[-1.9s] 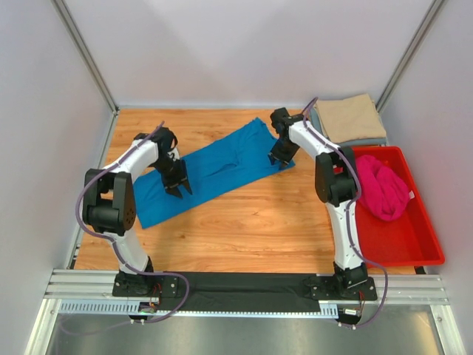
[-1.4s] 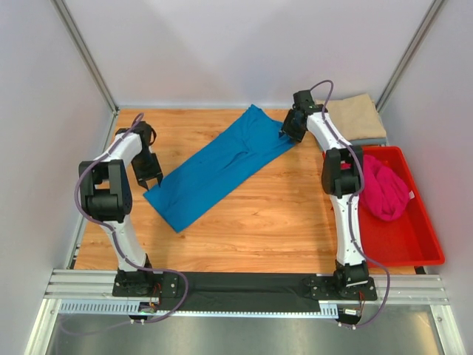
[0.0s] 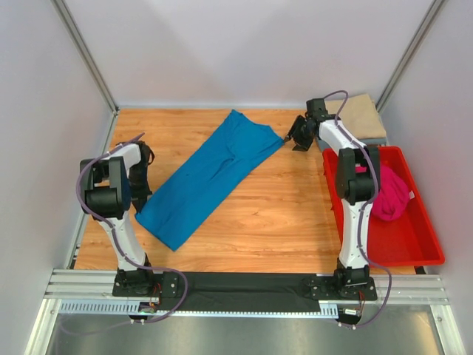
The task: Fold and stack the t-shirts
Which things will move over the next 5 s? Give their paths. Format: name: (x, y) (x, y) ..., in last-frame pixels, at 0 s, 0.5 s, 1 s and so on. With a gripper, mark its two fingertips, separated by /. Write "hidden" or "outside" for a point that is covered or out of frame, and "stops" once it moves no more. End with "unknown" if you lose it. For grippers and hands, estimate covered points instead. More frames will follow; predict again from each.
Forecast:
blue t-shirt: (207, 179) (207, 179) (211, 177) (217, 172) (217, 172) (215, 176) (214, 178) (214, 178) (216, 180) (229, 186) (233, 189)
robot's left gripper: (138, 213)/(138, 213) (140, 216)/(140, 216) (138, 212)/(148, 208) (151, 216)/(160, 213) (163, 214)/(163, 214) (152, 229)/(156, 227) (144, 200)/(150, 198) (148, 201)/(153, 199) (151, 199)/(157, 197) (176, 198)/(182, 196) (182, 194)/(187, 191)
robot's right gripper: (284, 142)/(293, 148) (277, 141)/(282, 145) (275, 131)/(275, 131) (279, 125)/(283, 130) (242, 165)/(249, 171) (220, 219)/(229, 223) (215, 242)/(224, 244) (206, 241)/(214, 243) (218, 250)/(218, 250) (258, 256)/(258, 256) (254, 209)/(260, 209)

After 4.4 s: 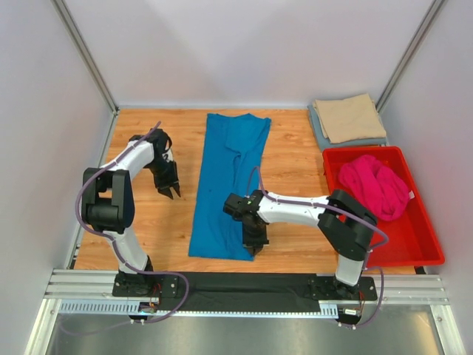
robot's left gripper: (174, 197)/(179, 196) (180, 197)/(186, 195) (188, 198)/(193, 195) (205, 138)/(209, 135) (225, 143)/(229, 141) (224, 145)/(228, 142) (228, 145)/(229, 144) (229, 143)/(229, 143) (230, 140)/(230, 140) (227, 147)/(227, 147) (224, 131)/(228, 129)
robot's right gripper: (253, 255)/(253, 255) (257, 226)/(262, 226) (251, 127)/(256, 128) (254, 152)/(260, 154) (261, 167)/(267, 169) (265, 168)/(270, 170) (267, 168)/(272, 170) (268, 168)/(273, 170) (270, 173)/(275, 175) stops

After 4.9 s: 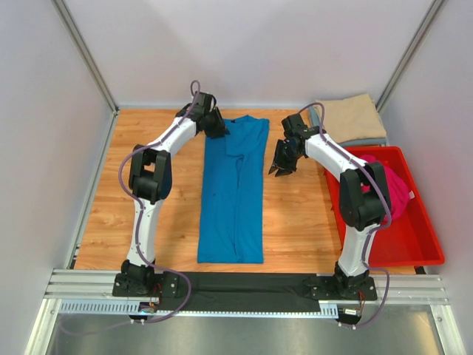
robot's left gripper: (224, 135)/(228, 133) (224, 135)/(228, 133) (226, 135)/(228, 133) (229, 132)/(229, 132) (225, 123)/(225, 123) (221, 129)/(221, 129) (217, 131)/(220, 130) (215, 142)/(220, 140) (221, 150)/(225, 148) (224, 147)/(227, 146) (227, 147)/(227, 147)
robot's right gripper: (271, 173)/(276, 175) (276, 174)/(281, 176) (277, 173)/(282, 175) (278, 173)/(283, 175) (278, 173)/(283, 175) (278, 173)/(283, 175) (279, 174)/(284, 177) (279, 180)/(285, 183) (281, 178)/(286, 181) stops

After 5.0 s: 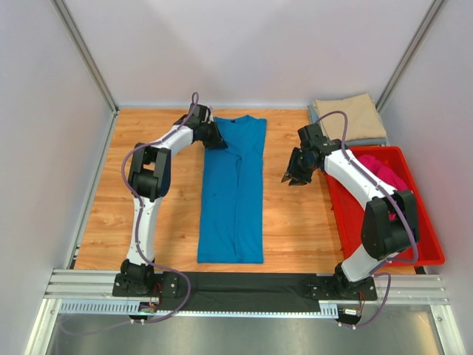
robot's left gripper: (227, 146)/(227, 146) (226, 150)/(226, 150) (224, 155)/(224, 155) (218, 158)/(221, 156) (198, 191)/(204, 188) (189, 248)/(197, 243) (194, 259)/(201, 255) (194, 264)/(200, 260) (199, 263)/(200, 262) (200, 257)/(200, 257) (201, 248)/(201, 248)
robot's right gripper: (283, 181)/(289, 183) (283, 181)/(289, 183) (282, 179)/(288, 182) (279, 186)/(286, 190) (266, 229)/(276, 232) (261, 257)/(270, 261) (258, 259)/(266, 262) (260, 258)/(266, 261) (259, 262)/(262, 263) (265, 256)/(265, 256) (264, 245)/(264, 245)

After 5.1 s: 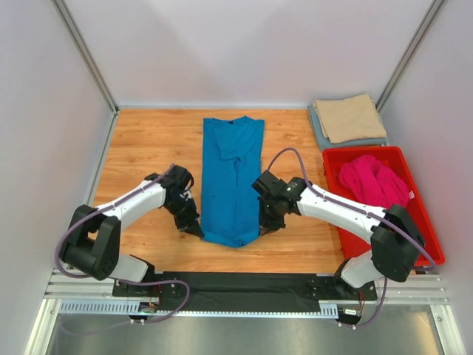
blue t-shirt: (232, 180) (232, 168) (233, 162) stops
robot's left gripper: (203, 236)/(203, 236) (208, 189)/(208, 189) (207, 166)/(207, 166) (205, 164)/(205, 164) (204, 163)/(204, 163) (199, 162)/(204, 158) (206, 170)/(209, 168) (208, 165)/(211, 163) (208, 163)/(211, 161) (206, 160)/(210, 157) (194, 182)/(201, 179)
robot's right gripper: (261, 234)/(261, 234) (262, 187)/(262, 187) (263, 160)/(263, 160) (259, 158)/(259, 158) (258, 157)/(258, 157) (259, 157)/(264, 158) (259, 163)/(261, 164) (256, 165)/(258, 165) (257, 158)/(259, 159) (258, 159)/(261, 160) (261, 166)/(269, 170)

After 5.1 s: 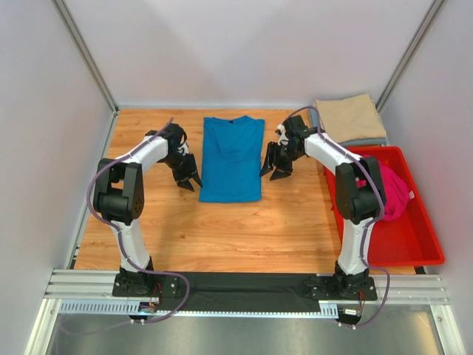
blue t-shirt: (231, 160) (231, 160) (231, 160) (231, 160) (231, 162) (231, 171) (231, 182) (230, 173) (229, 168) (229, 165) (229, 160)
robot's left gripper: (195, 190)/(202, 186) (195, 203)/(202, 199) (197, 203)/(202, 200) (197, 203)/(202, 200) (202, 204)/(202, 204) (200, 223)/(200, 223) (197, 219)/(197, 219) (195, 180)/(195, 180) (197, 150)/(197, 150) (199, 144)/(199, 144) (201, 134)/(201, 134)
robot's right gripper: (261, 176)/(270, 179) (257, 196)/(266, 200) (259, 197)/(266, 200) (256, 193)/(265, 197) (260, 203)/(260, 203) (266, 219)/(266, 219) (269, 211)/(269, 211) (264, 172)/(264, 172) (260, 145)/(260, 145) (260, 142)/(260, 142) (255, 133)/(255, 133)

